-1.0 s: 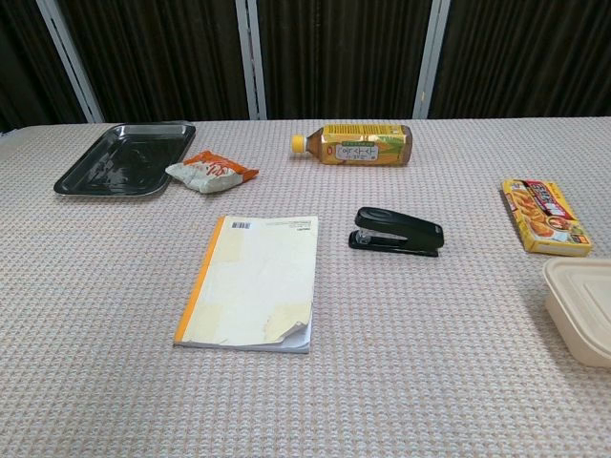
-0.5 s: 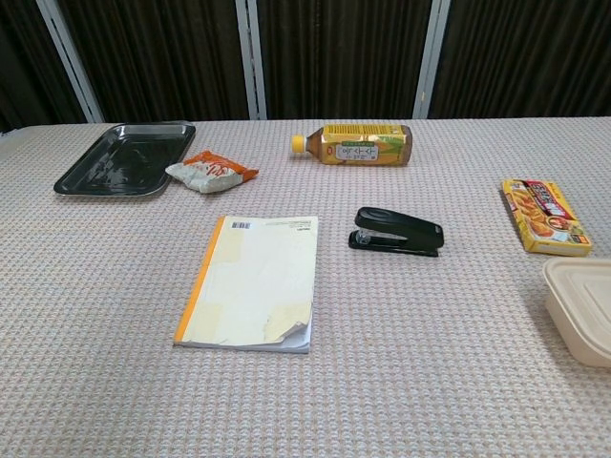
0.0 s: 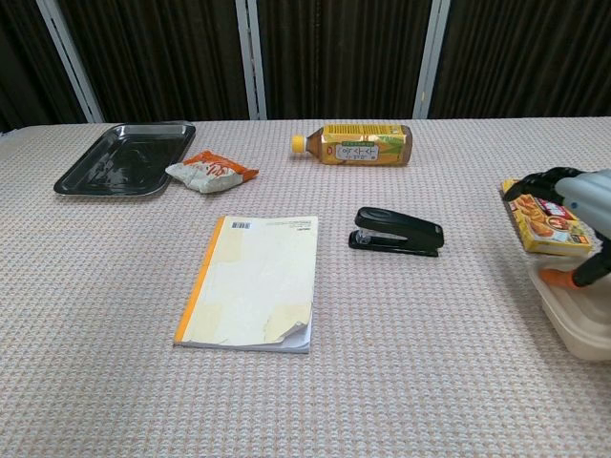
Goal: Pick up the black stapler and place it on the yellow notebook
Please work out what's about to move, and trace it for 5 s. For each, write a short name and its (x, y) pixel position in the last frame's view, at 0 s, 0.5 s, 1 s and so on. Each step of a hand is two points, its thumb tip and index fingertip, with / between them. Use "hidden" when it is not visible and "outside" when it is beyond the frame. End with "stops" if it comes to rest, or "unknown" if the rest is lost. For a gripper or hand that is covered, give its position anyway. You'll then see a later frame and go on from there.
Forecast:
black stapler: (396, 232) (396, 232) (396, 232) (396, 232) (396, 232) (397, 233) (381, 228) (318, 244) (250, 264) (241, 278) (244, 278)
beige lidded food container: (588, 305) (602, 316) (602, 315) (602, 315) (602, 315) (602, 315) hidden (602, 315) stops
grey five-fingered robot hand: (541, 275)/(505, 198) (469, 261)/(439, 193) (417, 255)/(393, 195) (393, 253)/(370, 201) (383, 250)/(365, 205) (379, 242)/(367, 207) (362, 237)/(349, 204) (301, 258)/(282, 221) (235, 277)/(210, 244) (220, 292)/(195, 256) (241, 280)/(197, 209)

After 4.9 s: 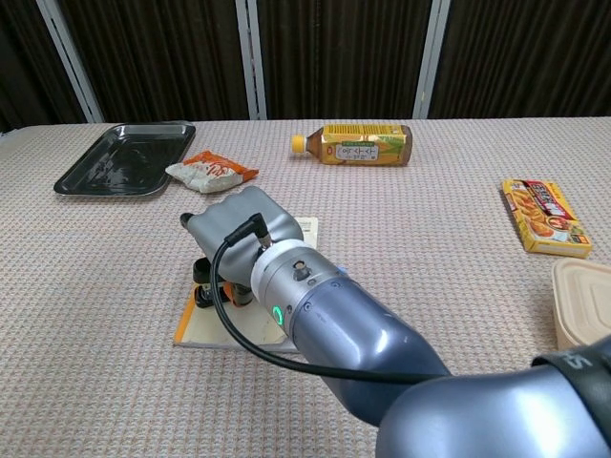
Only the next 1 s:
grey five-fingered robot hand: (225, 287)/(183, 220) (302, 250)/(253, 165) (479, 184)/(440, 80)

